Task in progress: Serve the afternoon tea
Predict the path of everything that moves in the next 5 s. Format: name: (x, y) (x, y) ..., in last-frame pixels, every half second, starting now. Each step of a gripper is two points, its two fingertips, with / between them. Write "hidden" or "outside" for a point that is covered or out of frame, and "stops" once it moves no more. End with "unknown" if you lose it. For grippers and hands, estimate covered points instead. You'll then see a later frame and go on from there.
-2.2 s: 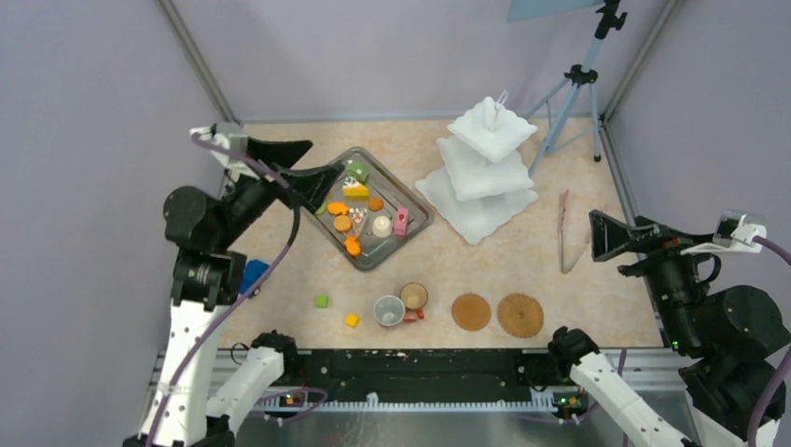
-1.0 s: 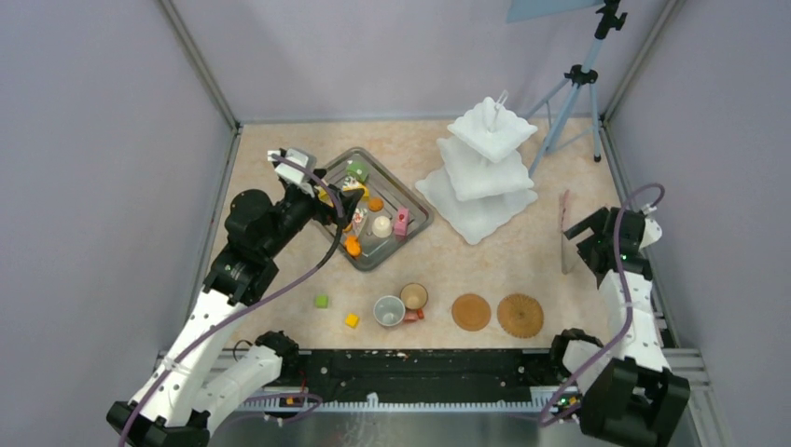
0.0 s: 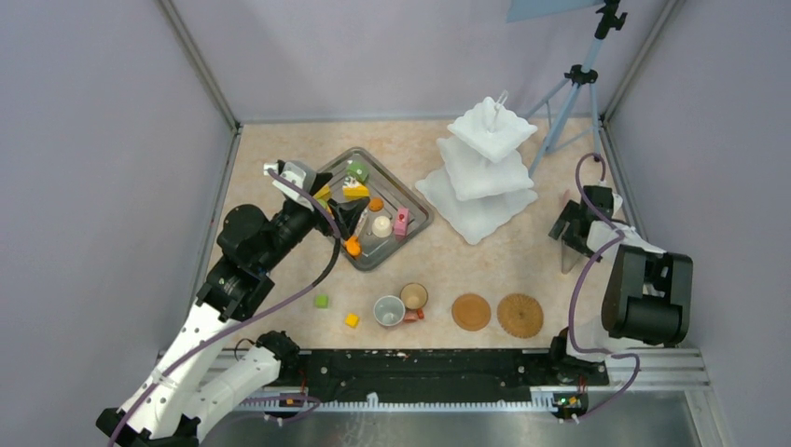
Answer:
pink-tipped tongs: (575, 233) (571, 229) (569, 228) (565, 229) (562, 230) (558, 231) (510, 258) (470, 269) (424, 259) (412, 249) (411, 249)
robot's left gripper: (332, 175)/(368, 197) (333, 175)/(368, 198) (338, 178)/(372, 200) (339, 178)/(373, 201) (340, 178)/(374, 201) (344, 179)/(378, 201) (353, 178)/(386, 197) (342, 126)/(379, 140) (293, 140)/(338, 151) (279, 143)/(325, 151) (276, 143)/(323, 151)
robot's right gripper: (558, 238)/(587, 254) (561, 234)/(581, 243) (551, 228)/(583, 243) (551, 229)/(581, 242) (554, 236)/(573, 244) (546, 237)/(561, 246) (514, 264)/(526, 270) (463, 283)/(475, 281) (417, 264)/(431, 262) (407, 257)/(423, 255) (407, 259)/(424, 256)

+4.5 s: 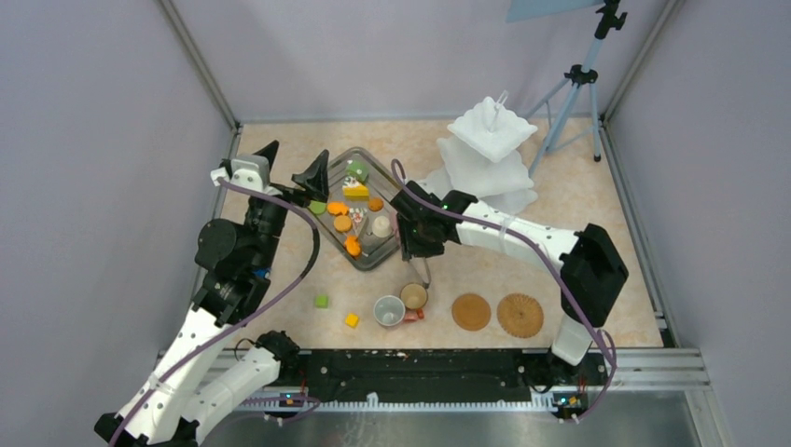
pink-tipped tongs: (412, 249) (411, 249) (411, 249) (411, 248) (418, 248) (425, 247) (456, 251) (511, 254) (522, 233) (519, 227) (515, 227)
pink rectangular cake: (400, 221) hidden hidden hidden hidden hidden hidden (509, 212) (522, 197) (517, 197) (510, 199)
robot's left gripper: (278, 142)/(326, 150) (276, 143)/(323, 151) (276, 143)/(323, 151) (277, 143)/(324, 151) (277, 143)/(324, 151) (277, 143)/(324, 151) (284, 142)/(330, 151) (298, 143)/(342, 152) stops
robot's right gripper: (406, 257)/(422, 255) (407, 258)/(424, 256) (402, 259)/(420, 256) (407, 259)/(424, 256) (409, 261)/(425, 258) (410, 259)/(424, 255) (445, 263)/(459, 259) (502, 268)/(516, 270) (515, 238)/(529, 241) (514, 232)/(527, 233) (509, 235)/(521, 235)

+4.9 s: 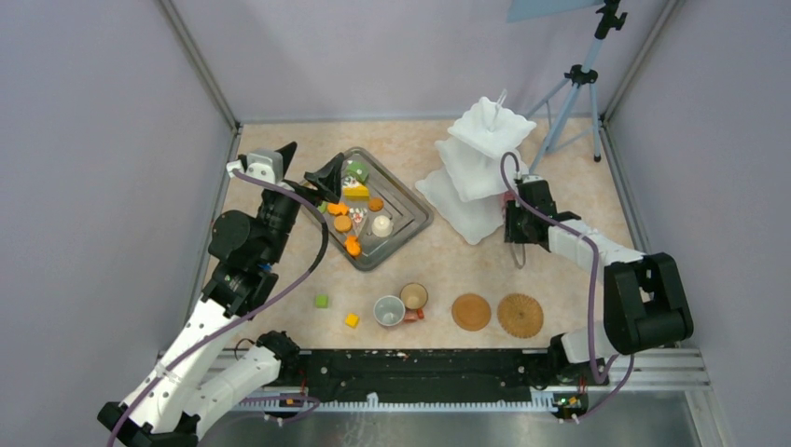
pink-tipped tongs: (515, 227) (512, 222) (509, 217) (510, 218) (509, 229) (480, 249) (412, 251) (403, 243) (405, 242) (418, 235) (460, 237)
round cream pastry: (382, 226) (382, 226) (382, 226) (382, 226) (382, 226) (382, 226) (382, 226) (382, 225) (384, 220) (392, 207) (434, 205)
robot's right gripper: (509, 235)/(521, 235) (506, 226)/(518, 226) (502, 221)/(514, 220) (501, 220)/(516, 218) (506, 230)/(521, 230) (485, 261)/(501, 262) (404, 256)/(424, 246) (406, 257)/(422, 244) (408, 255)/(422, 244) (407, 246)/(419, 237) (457, 256)/(472, 249)

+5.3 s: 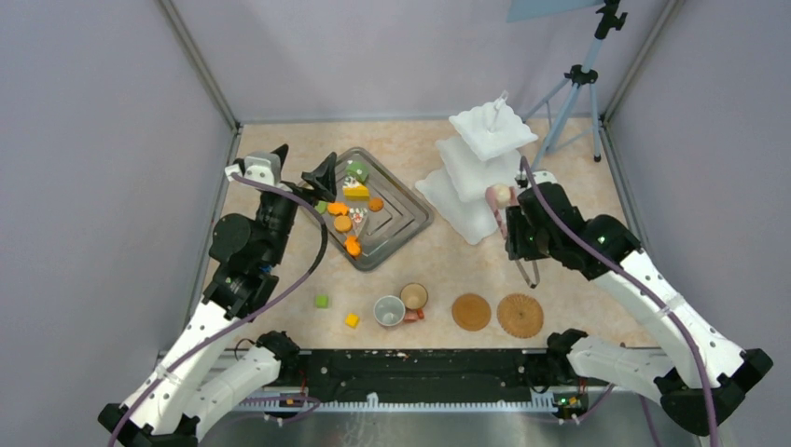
pink-tipped tongs: (514, 235) (523, 205) (518, 187) (516, 187) (521, 202) (478, 236) (394, 243) (373, 241) (381, 238) (427, 235) (440, 225)
round cream pastry: (501, 194) (511, 170) hidden hidden (501, 156) stops
strawberry-topped cake slice: (358, 220) (358, 220) (358, 220) (358, 220) (358, 220) (358, 220) (358, 220) (358, 220) (364, 216) (409, 202) hidden
robot's left gripper: (287, 145)/(333, 152) (287, 145)/(333, 152) (287, 145)/(332, 152) (287, 145)/(332, 152) (288, 145)/(333, 153) (285, 146)/(330, 152) (263, 149)/(311, 150) (262, 149)/(309, 150) (262, 149)/(309, 150) (268, 148)/(315, 150) (273, 147)/(319, 150)
robot's right gripper: (511, 245)/(528, 242) (522, 217)/(538, 216) (510, 192)/(526, 191) (508, 192)/(529, 191) (524, 212)/(546, 211) (454, 263)/(472, 256) (379, 260)/(400, 253) (368, 252)/(387, 245) (377, 249)/(390, 244) (428, 241)/(442, 236) (443, 232)/(456, 231)

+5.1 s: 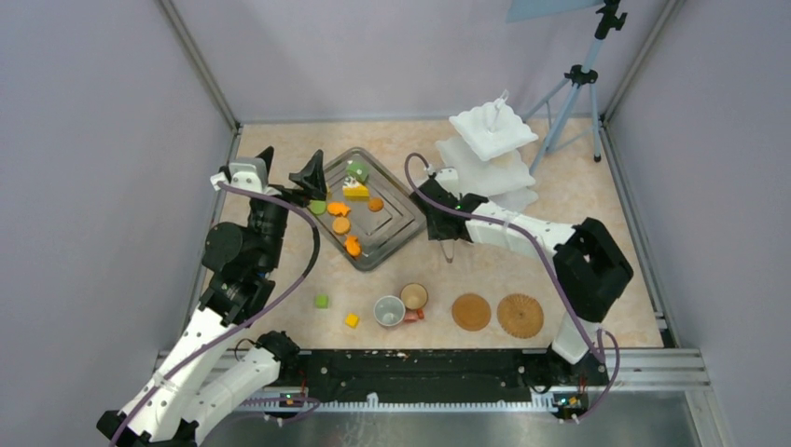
pink-tipped tongs: (440, 222) (440, 210) (443, 209) (445, 210) (445, 216) (398, 229) (384, 206) (381, 211) (390, 215) (436, 225) (501, 234)
yellow cake slice: (355, 189) (355, 189) (355, 189) (355, 189) (355, 189) (355, 189) (355, 189) (354, 190) (361, 196) (411, 202) (489, 202)
robot's right gripper: (440, 229)/(453, 228) (439, 215)/(452, 214) (445, 215)/(459, 213) (443, 217)/(461, 214) (440, 222)/(459, 219) (393, 236)/(411, 223) (388, 216)/(401, 202) (385, 217)/(395, 205) (392, 222)/(401, 211) (451, 260)/(463, 252) (499, 245)/(514, 244)

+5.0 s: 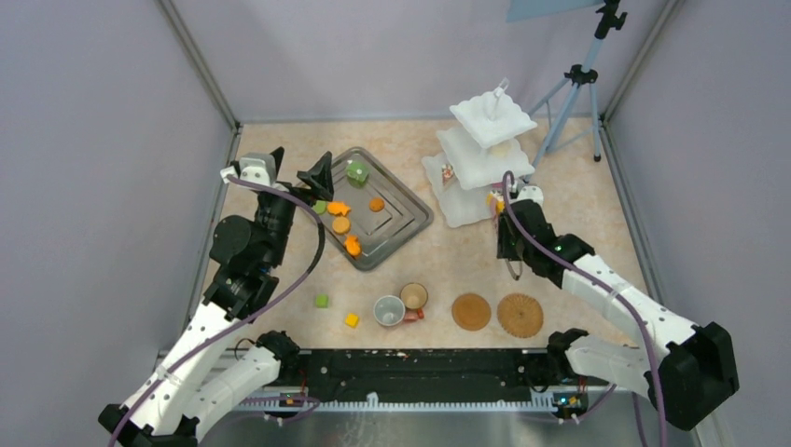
pink-tipped tongs: (507, 235) (506, 227) (502, 227) (476, 240) (427, 227) (385, 201) (377, 196) (380, 195) (430, 196) (477, 195) (478, 190)
green roll cake: (357, 173) (357, 173) (357, 173) (357, 173) (357, 173) (357, 173) (357, 172) (357, 173) (409, 168) (460, 160) (465, 157)
robot's left gripper: (283, 148)/(328, 152) (283, 148)/(328, 152) (283, 148)/(328, 152) (283, 148)/(328, 152) (272, 149)/(318, 151) (261, 149)/(309, 150) (262, 149)/(309, 150) (262, 149)/(309, 150) (268, 148)/(315, 150) stops
robot's right gripper: (502, 244)/(517, 243) (498, 232)/(511, 232) (495, 238)/(510, 238) (472, 252)/(490, 250) (383, 224)/(402, 216) (368, 197)/(384, 183) (381, 194)/(392, 183) (379, 198)/(390, 189) (440, 206)/(454, 199) (480, 202)/(495, 199) (476, 193)/(491, 190)

